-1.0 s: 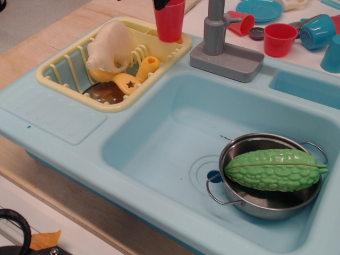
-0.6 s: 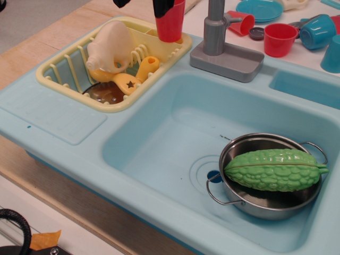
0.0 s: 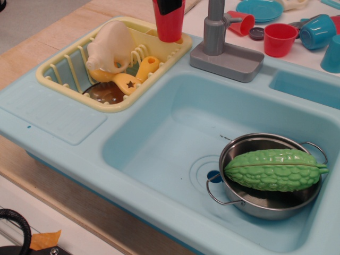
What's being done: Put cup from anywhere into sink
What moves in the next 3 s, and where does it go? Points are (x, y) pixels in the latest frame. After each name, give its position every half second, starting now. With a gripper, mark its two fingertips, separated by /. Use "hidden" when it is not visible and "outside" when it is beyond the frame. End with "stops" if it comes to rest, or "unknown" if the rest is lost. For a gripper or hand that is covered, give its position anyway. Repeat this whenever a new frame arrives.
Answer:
tall red plastic cup: (169, 19) (169, 19) (168, 14) (162, 16) (159, 18) (173, 27) (185, 60)
black robot gripper: (164, 14)/(130, 0) (173, 13)/(144, 0) (176, 20)/(158, 6) (170, 31)/(157, 16) (164, 29)/(154, 16) (183, 38)/(172, 25) (202, 71)/(189, 58)

